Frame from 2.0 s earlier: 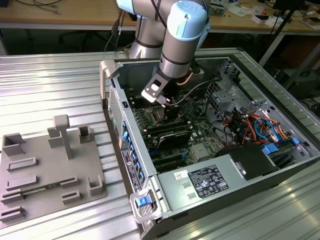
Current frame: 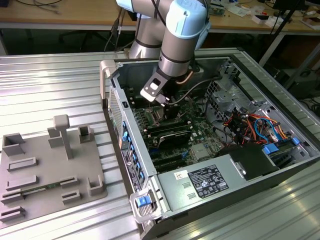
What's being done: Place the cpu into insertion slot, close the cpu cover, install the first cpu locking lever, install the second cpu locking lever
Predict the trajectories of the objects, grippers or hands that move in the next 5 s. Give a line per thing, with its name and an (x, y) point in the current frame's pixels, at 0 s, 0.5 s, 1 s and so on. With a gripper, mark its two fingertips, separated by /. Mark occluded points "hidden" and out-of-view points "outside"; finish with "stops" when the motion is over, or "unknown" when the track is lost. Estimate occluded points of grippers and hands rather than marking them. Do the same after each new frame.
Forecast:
gripper: (167, 117)/(159, 100) (168, 116)/(160, 98) (168, 115)/(160, 99) (166, 112)/(162, 102) (166, 108)/(164, 104) (165, 106)/(164, 105) (165, 106)/(165, 106) stops

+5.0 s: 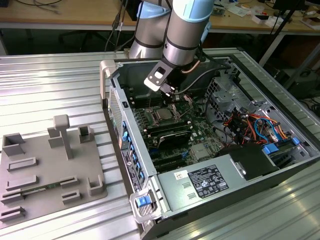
gripper: (165, 104)/(165, 104) (165, 104)/(165, 104) (165, 104)/(165, 104) (166, 104)/(166, 104) (169, 103)/(169, 103) (170, 102)/(170, 102) (171, 99)/(171, 99) (172, 96)/(172, 96) (178, 95)/(178, 95) (183, 95)/(183, 95) (186, 94)/(186, 94)

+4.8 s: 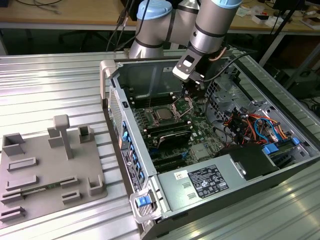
gripper: (185, 94)/(185, 94) (186, 93)/(186, 93) (189, 93)/(189, 93) (192, 92)/(192, 92) (195, 92)/(194, 92) (196, 92)/(195, 92) (198, 93)/(198, 92) stops

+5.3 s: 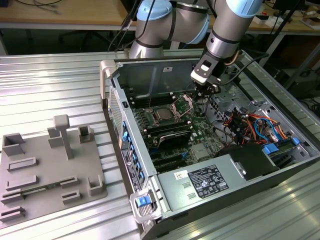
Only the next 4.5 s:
gripper: (198, 95)/(198, 95) (198, 96)/(197, 96) (196, 98)/(196, 98) (194, 98)/(194, 98) (192, 99)/(192, 98) (190, 99)/(190, 99) stops

